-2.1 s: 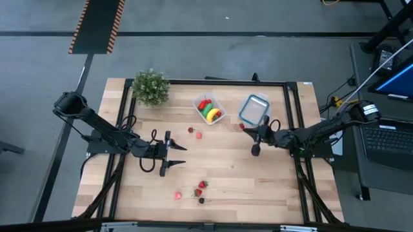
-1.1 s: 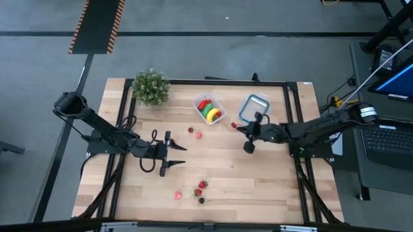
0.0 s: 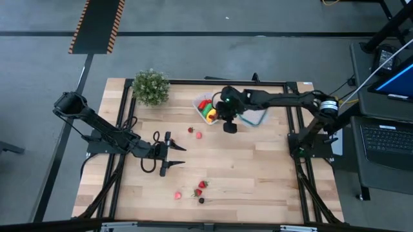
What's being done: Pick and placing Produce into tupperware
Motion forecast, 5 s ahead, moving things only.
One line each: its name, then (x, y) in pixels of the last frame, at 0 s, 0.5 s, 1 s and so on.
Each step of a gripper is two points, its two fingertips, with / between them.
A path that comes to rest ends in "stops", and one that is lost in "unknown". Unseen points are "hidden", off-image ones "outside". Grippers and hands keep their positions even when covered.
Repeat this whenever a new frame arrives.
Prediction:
robot's right gripper: (218, 119)/(218, 119) (211, 111)/(211, 111) (211, 107)/(211, 107) (211, 109)/(211, 109) (210, 108)/(210, 108) (206, 106)/(206, 106) (211, 107)/(211, 107) (210, 111)/(210, 111) (210, 111)/(210, 111) (207, 109)/(207, 107) (212, 109)/(212, 106)

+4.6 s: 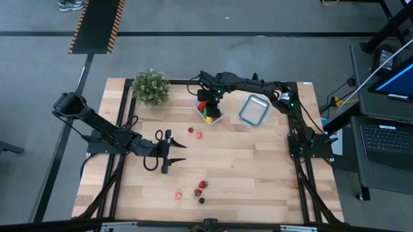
robot's left gripper: (187, 148)/(186, 159) (187, 148)/(186, 159) (187, 145)/(187, 156) (187, 145)/(187, 156) (187, 144)/(187, 155) (185, 140)/(185, 150) (172, 140)/(172, 150) (168, 141)/(165, 150) (172, 138)/(168, 147) stops
robot's right gripper: (207, 109)/(207, 106) (211, 109)/(211, 106) (218, 111)/(218, 107) (237, 126)/(236, 121) (241, 133)/(241, 129) stops

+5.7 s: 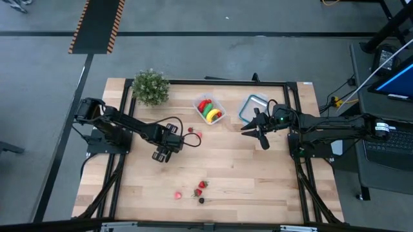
large red strawberry: hidden hidden hidden hidden (183, 140) (188, 142) (187, 136) (188, 130) (196, 122) (203, 118) (204, 112)
robot's left gripper: (171, 142)/(169, 147) (171, 142)/(170, 147) (175, 145)/(173, 150) (179, 137)/(178, 143) (187, 138)/(186, 144) (192, 140)/(191, 146) (190, 134)/(190, 140) (191, 128)/(192, 133) (199, 120)/(199, 125) (208, 119)/(208, 124) (209, 111)/(208, 116)

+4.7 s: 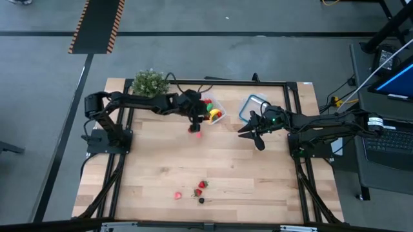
large red strawberry: (206, 116) (203, 109) (202, 106) (205, 103) hidden hidden hidden hidden (205, 101) stops
robot's left gripper: (209, 114)/(209, 119) (207, 107)/(207, 112) (204, 102)/(205, 107) (208, 100)/(208, 105) (209, 100)/(209, 105) (207, 98)/(207, 103) (209, 97)/(210, 106) (201, 94)/(202, 103) (195, 107)/(197, 117) (191, 119)/(191, 129) (188, 127)/(187, 137)

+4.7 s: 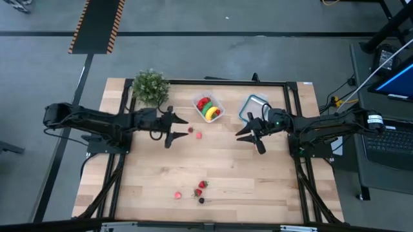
robot's left gripper: (189, 124)/(188, 134) (188, 128)/(187, 139) (188, 128)/(187, 138) (184, 126)/(185, 136) (188, 125)/(188, 134) (191, 125)/(191, 134) (191, 126)/(191, 135) (192, 127)/(192, 134) (191, 130)/(191, 133) (192, 129)/(192, 132) (198, 125)/(197, 129)

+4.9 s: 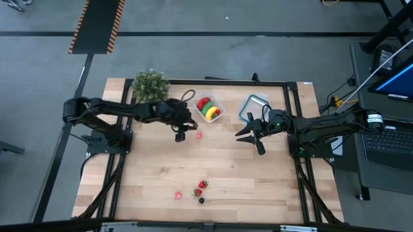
small dark red strawberry: (195, 126) (194, 125) (193, 125) (192, 124) (196, 122) (201, 119) (209, 115) (212, 112) (212, 113) (212, 113) hidden
robot's left gripper: (197, 125)/(196, 128) (196, 128)/(195, 132) (193, 133)/(192, 137) (195, 124)/(195, 128) (195, 122)/(195, 126) (203, 118)/(203, 122) (210, 113)/(210, 117) (213, 111)/(213, 114) (213, 112)/(213, 115) stops

